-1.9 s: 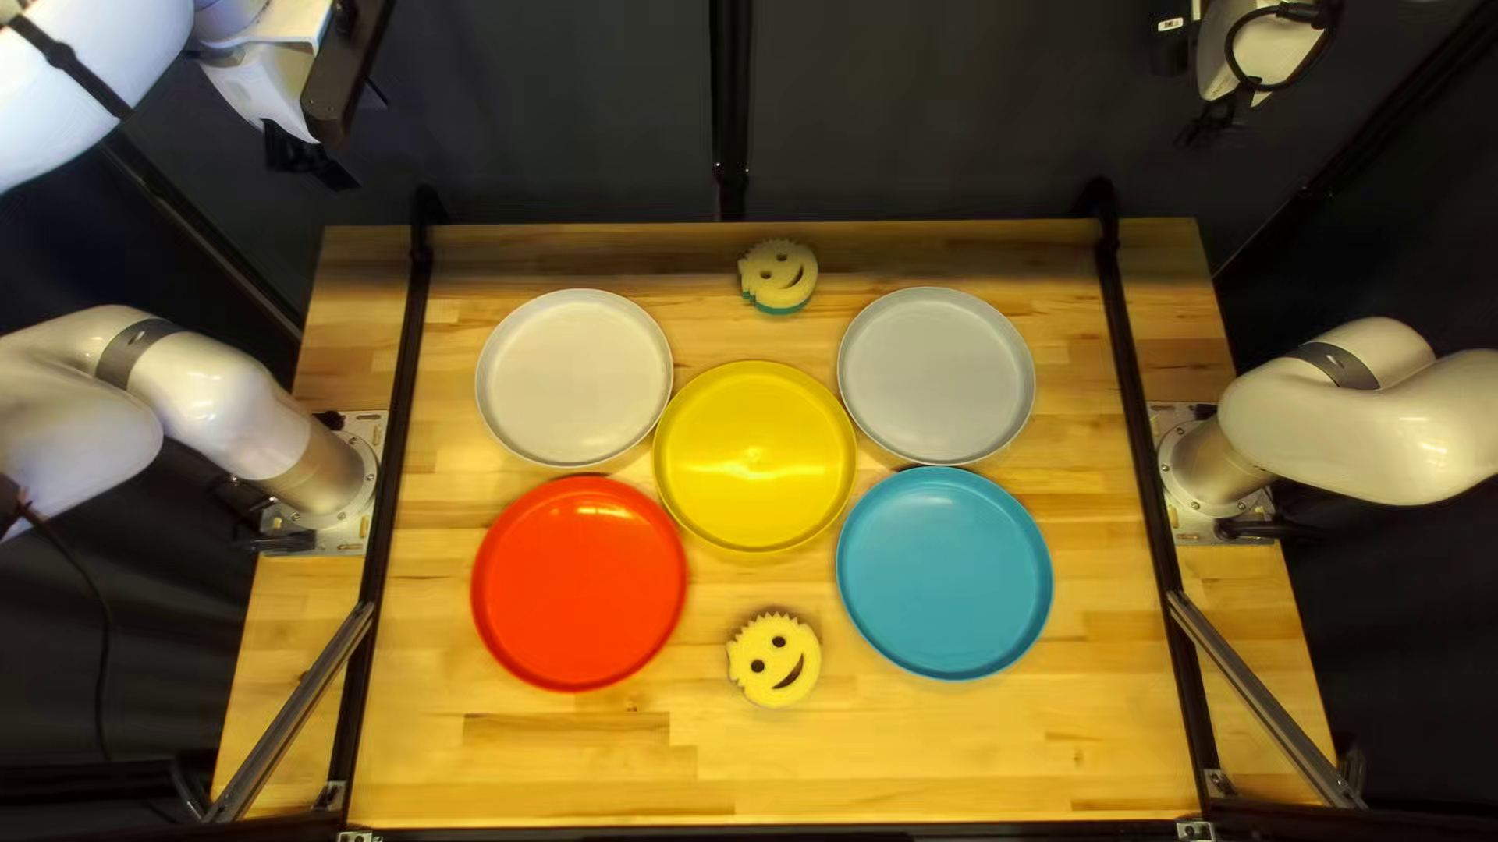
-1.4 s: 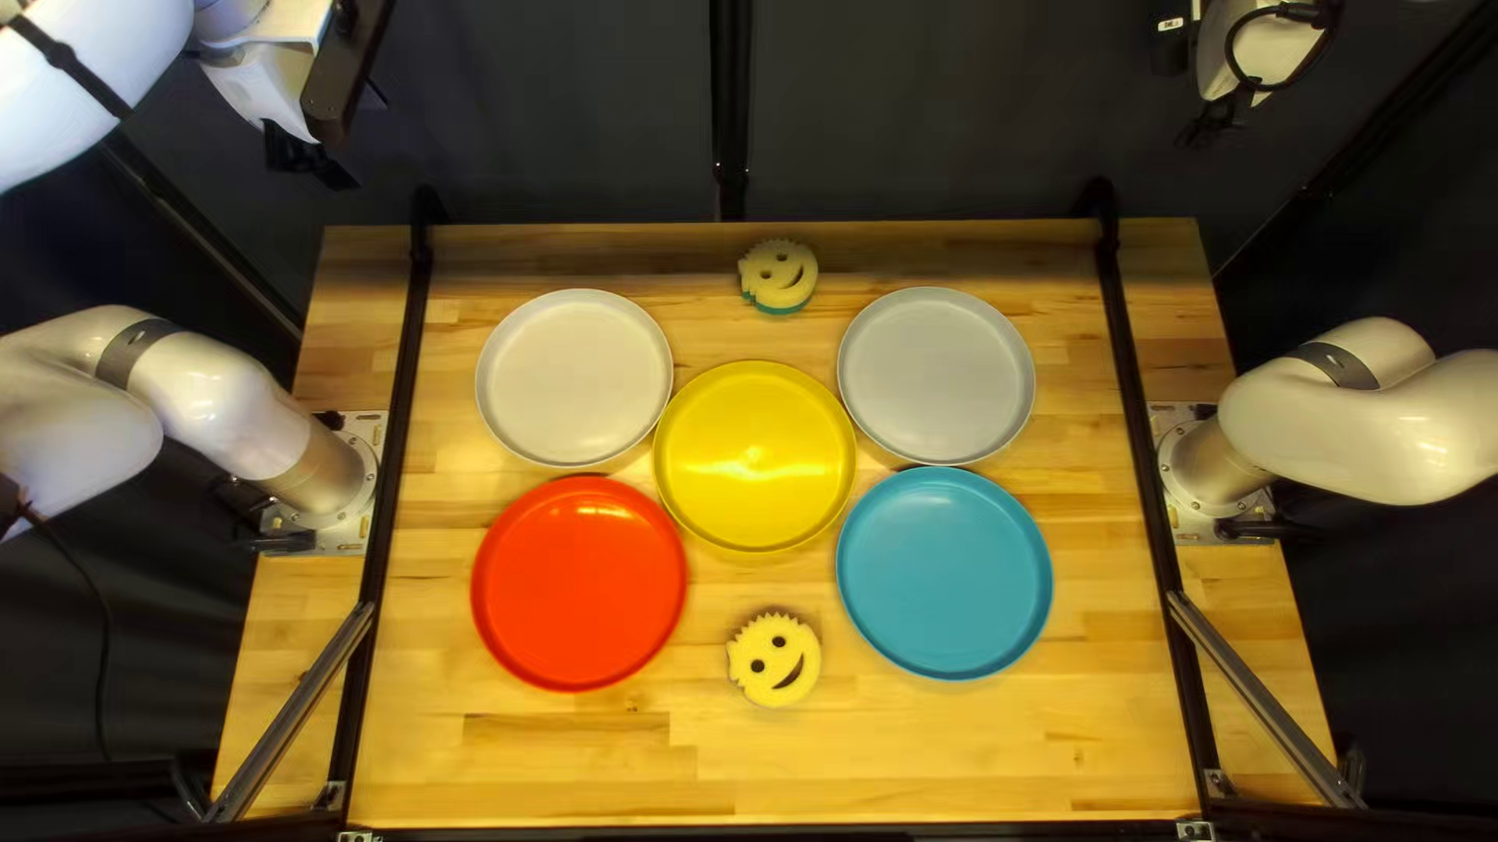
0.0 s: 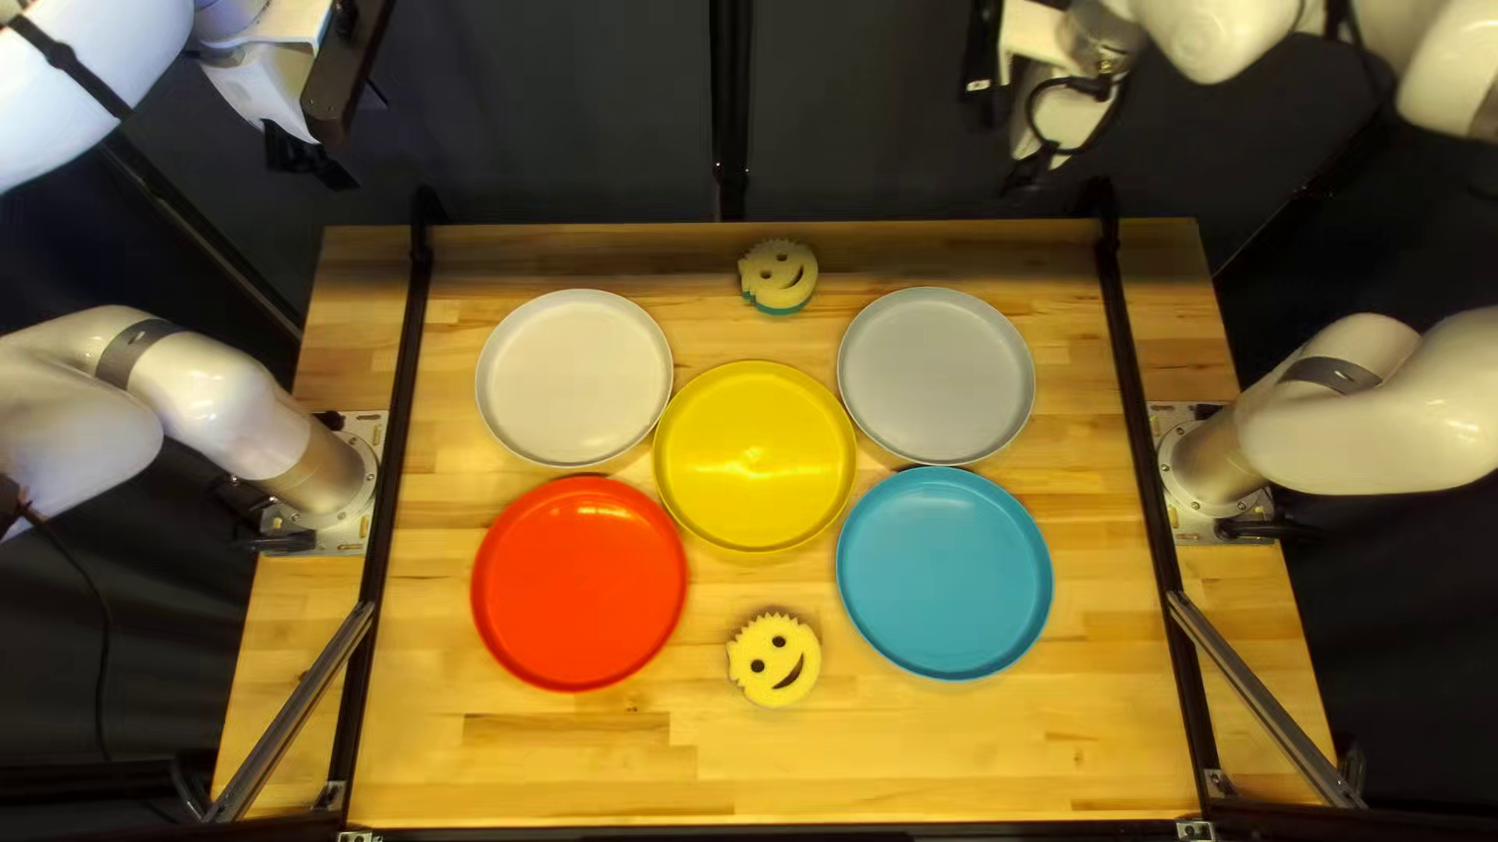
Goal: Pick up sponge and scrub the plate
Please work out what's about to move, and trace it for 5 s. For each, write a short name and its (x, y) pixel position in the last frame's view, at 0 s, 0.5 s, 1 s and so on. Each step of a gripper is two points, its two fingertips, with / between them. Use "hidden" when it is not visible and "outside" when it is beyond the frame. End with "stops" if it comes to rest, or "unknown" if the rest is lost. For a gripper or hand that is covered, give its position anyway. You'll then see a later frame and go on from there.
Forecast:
yellow and teal smiley sponge: (777, 276) (777, 276) (777, 276) (777, 276) (777, 276) (777, 277) (777, 278) (789, 277) (828, 272) (872, 294) (887, 322)
robot's right gripper: (1013, 198)/(1019, 134) (943, 212)/(952, 150) (916, 217)/(926, 155) (823, 236)/(831, 179) (802, 255)/(804, 202) (791, 263)/(792, 218) (787, 249)/(787, 249) (793, 248)/(793, 248) (828, 227)/(828, 227) (884, 262)/(884, 262) (892, 282)/(892, 282)

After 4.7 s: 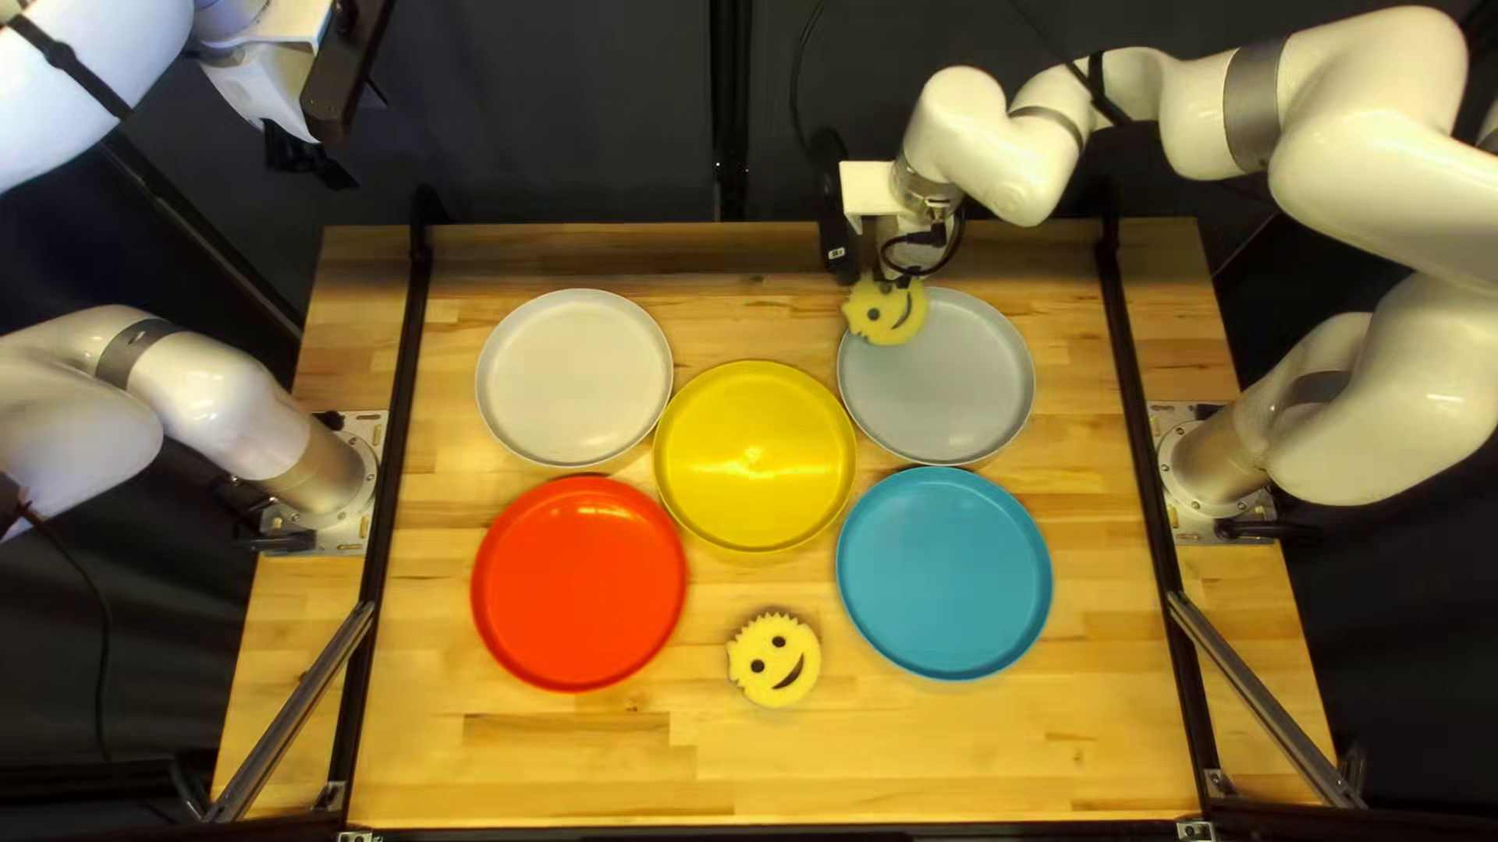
yellow and teal smiley sponge: (885, 309) (889, 330) (894, 360) (899, 378) (899, 379) (898, 358) (902, 341) (924, 376) (929, 386) (930, 341) (947, 355)
robot's right gripper: (890, 272)/(890, 272) (895, 291)/(895, 291) (899, 324)/(899, 324) (903, 344)/(903, 344) (903, 344)/(903, 344) (902, 321)/(902, 321) (906, 302)/(906, 302) (926, 345)/(926, 345) (931, 351)/(931, 351) (932, 294)/(932, 294) (948, 320)/(948, 320)

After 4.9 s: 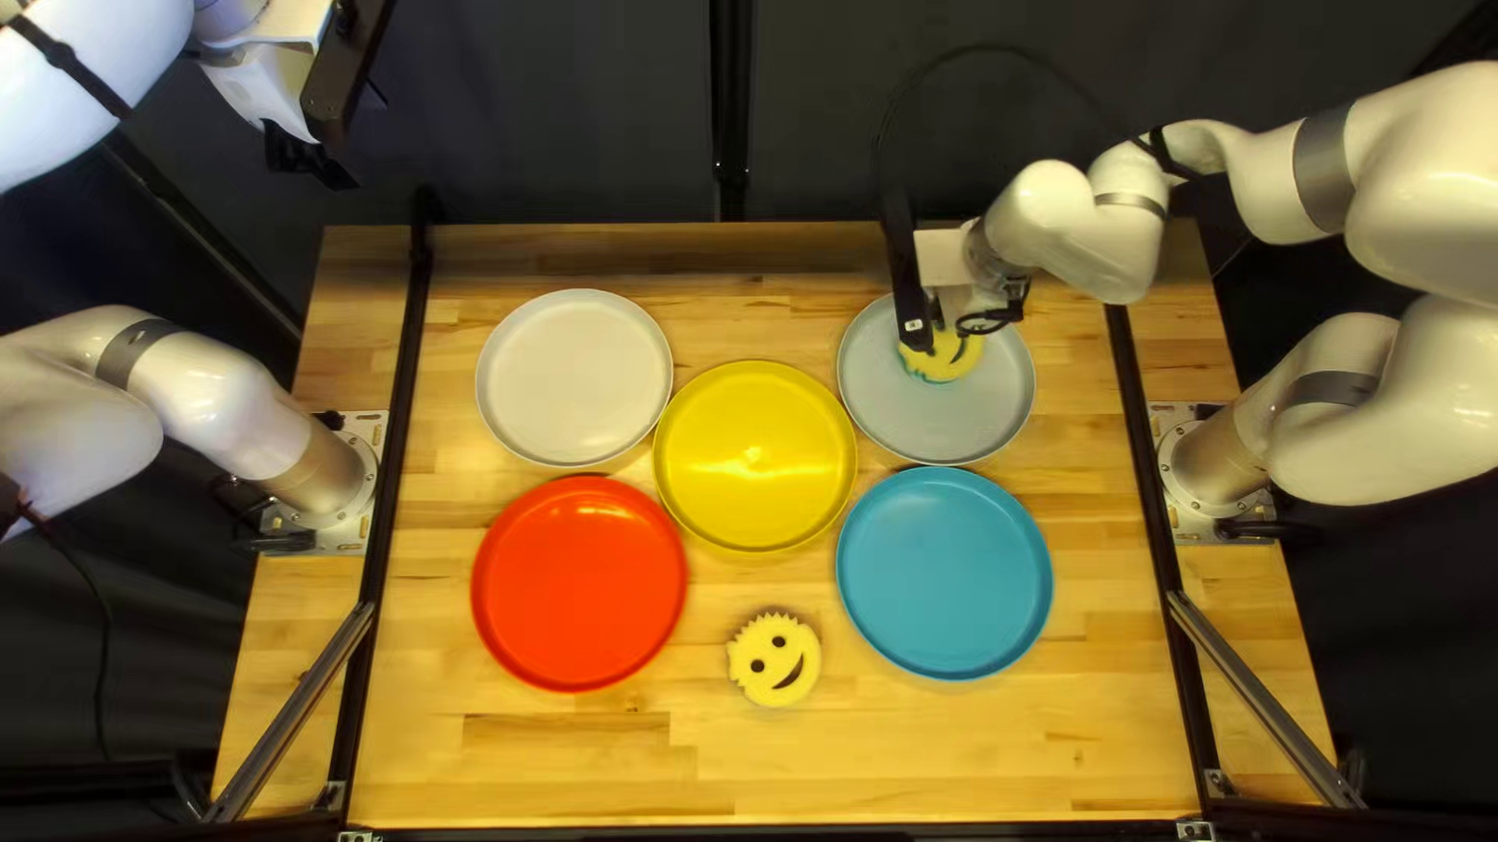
yellow and teal smiley sponge: (941, 346) (966, 384) (965, 362) (966, 350) (979, 371) (973, 370) (962, 363) (953, 363) (945, 365) (941, 385) (926, 356)
robot's right gripper: (942, 308)/(942, 308) (969, 346)/(969, 346) (972, 329)/(972, 329) (965, 304)/(965, 304) (979, 333)/(979, 333) (984, 359)/(984, 359) (959, 314)/(959, 314) (943, 288)/(943, 288) (948, 328)/(948, 328) (938, 352)/(938, 352) (930, 317)/(930, 317)

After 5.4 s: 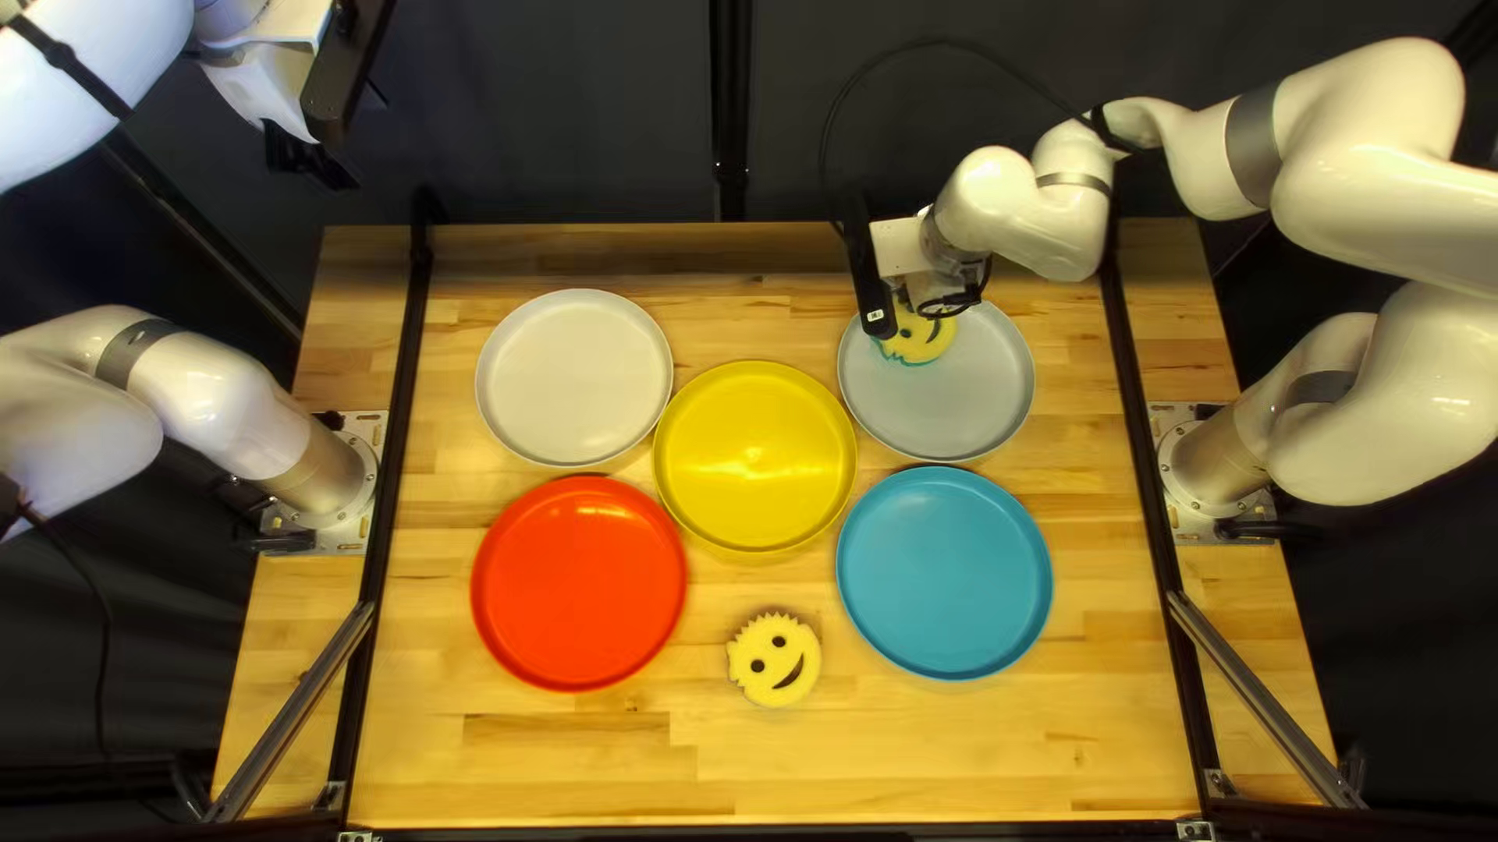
yellow and teal smiley sponge: (913, 330) (919, 349) (925, 368) (929, 384) (929, 386) (928, 432) (937, 491) (958, 543) (974, 564) (975, 540) (987, 545)
robot's right gripper: (915, 293)/(915, 293) (905, 340)/(905, 340) (924, 345)/(924, 345) (928, 349)/(928, 349) (928, 349)/(928, 349) (924, 390)/(924, 390) (931, 458)/(931, 458) (946, 506)/(946, 506) (963, 542)/(963, 542) (951, 485)/(951, 485) (960, 497)/(960, 497)

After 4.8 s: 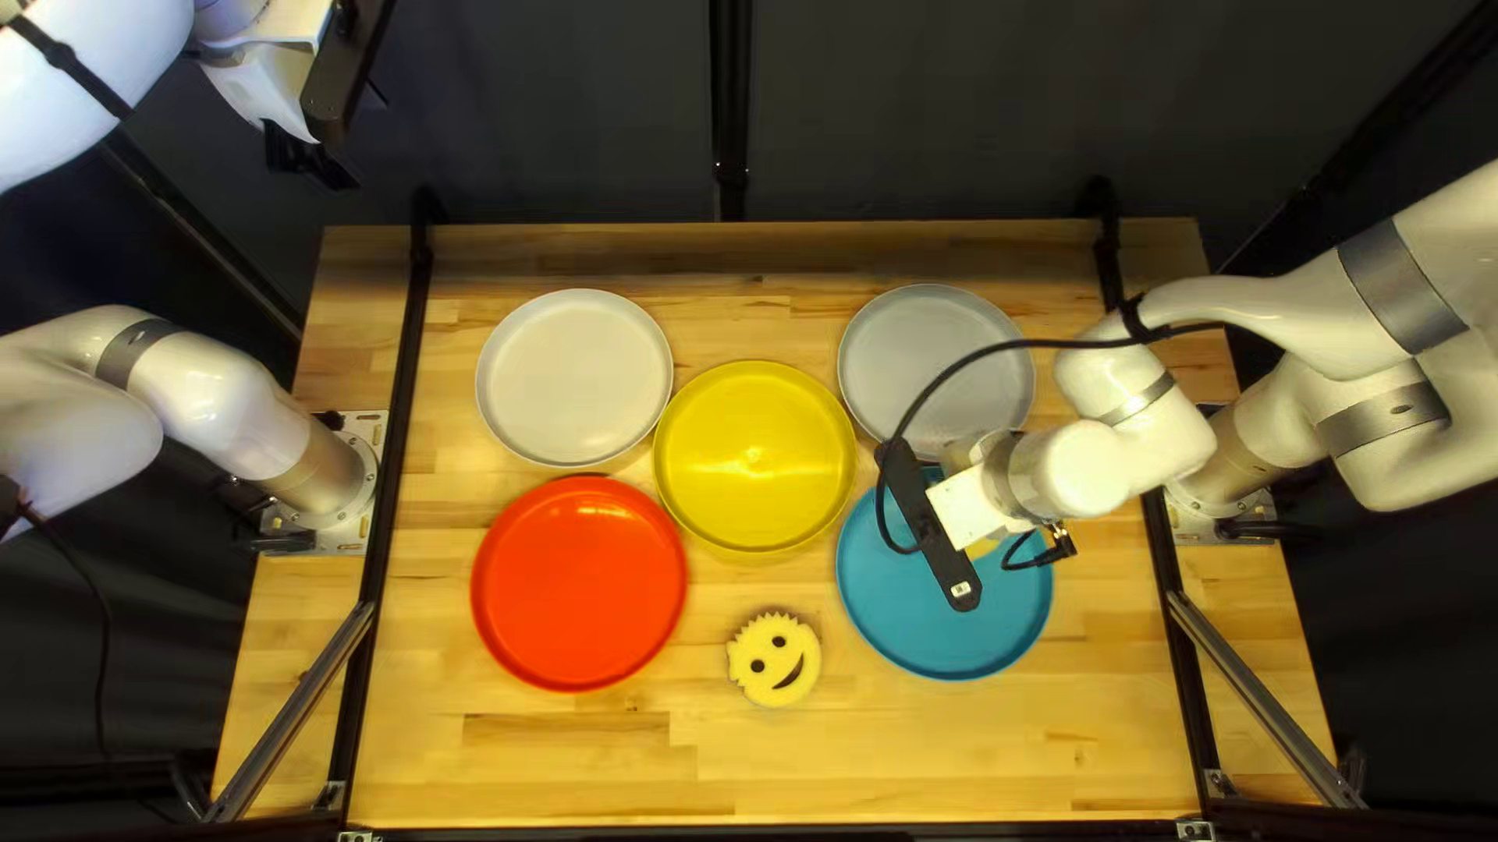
yellow and teal smiley sponge: (978, 531) (1004, 573) (990, 571) (976, 570) (962, 568) (955, 583) (948, 591) (941, 595) (934, 599) (919, 568) (912, 550)
robot's right gripper: (953, 484)/(953, 484) (980, 524)/(980, 524) (982, 532)/(982, 532) (940, 485)/(940, 485) (939, 520)/(939, 520) (946, 560)/(946, 560) (919, 517)/(919, 517) (897, 503)/(897, 503) (910, 559)/(910, 559) (897, 531)/(897, 531) (889, 498)/(889, 498)

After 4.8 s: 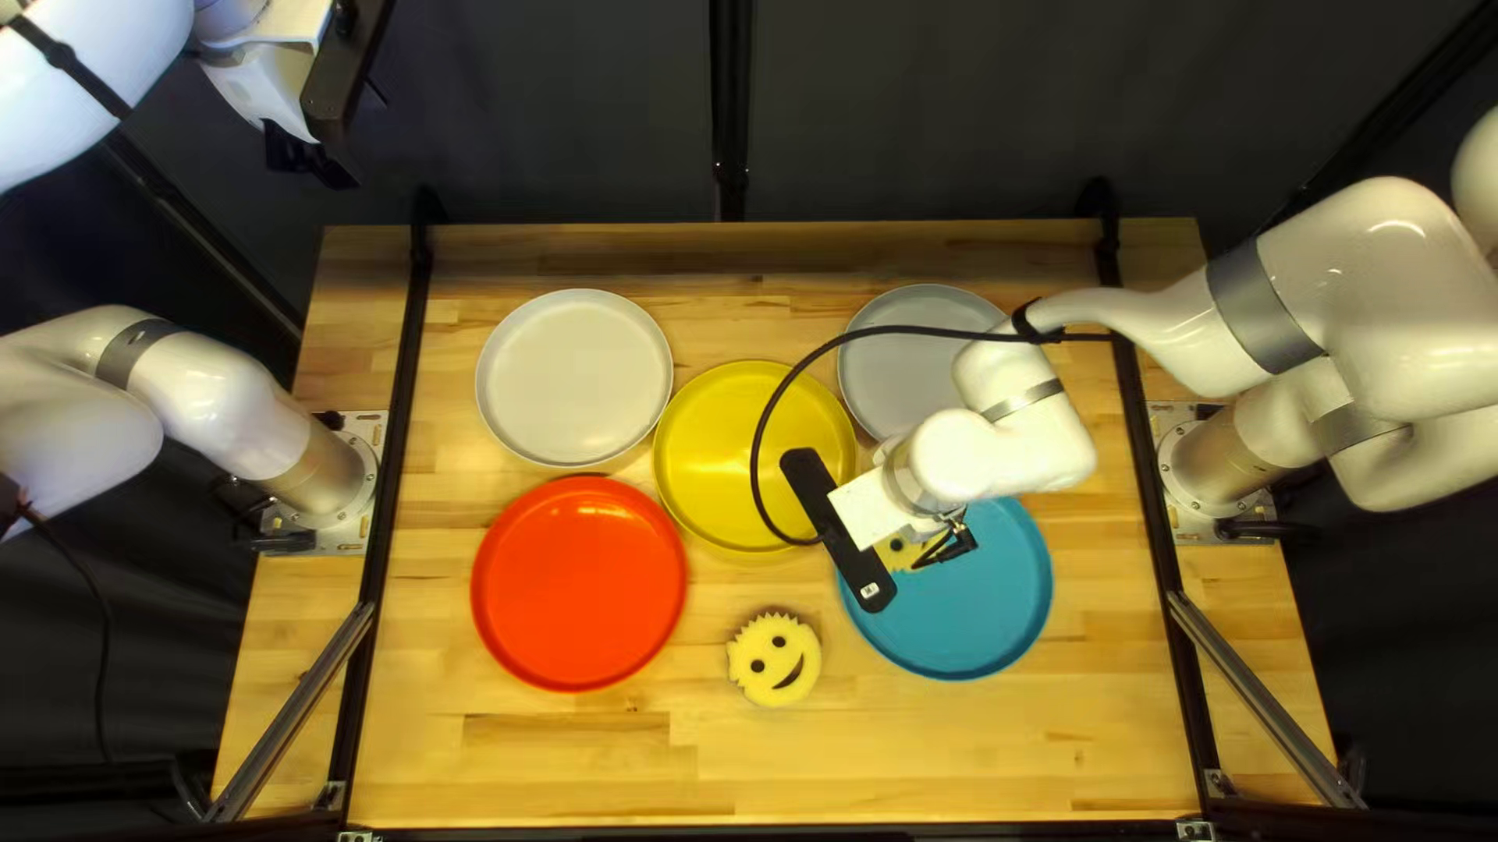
yellow and teal smiley sponge: (908, 538) (919, 568) (943, 600) (959, 576) (973, 555) (980, 544) (972, 543) (912, 497) (875, 462) (863, 456) (810, 448)
robot's right gripper: (890, 500)/(890, 500) (896, 525)/(896, 525) (919, 573)/(919, 573) (941, 524)/(941, 524) (941, 478)/(941, 478) (971, 522)/(971, 522) (974, 534)/(974, 534) (894, 458)/(894, 458) (861, 418)/(861, 418) (859, 418)/(859, 418) (807, 408)/(807, 408)

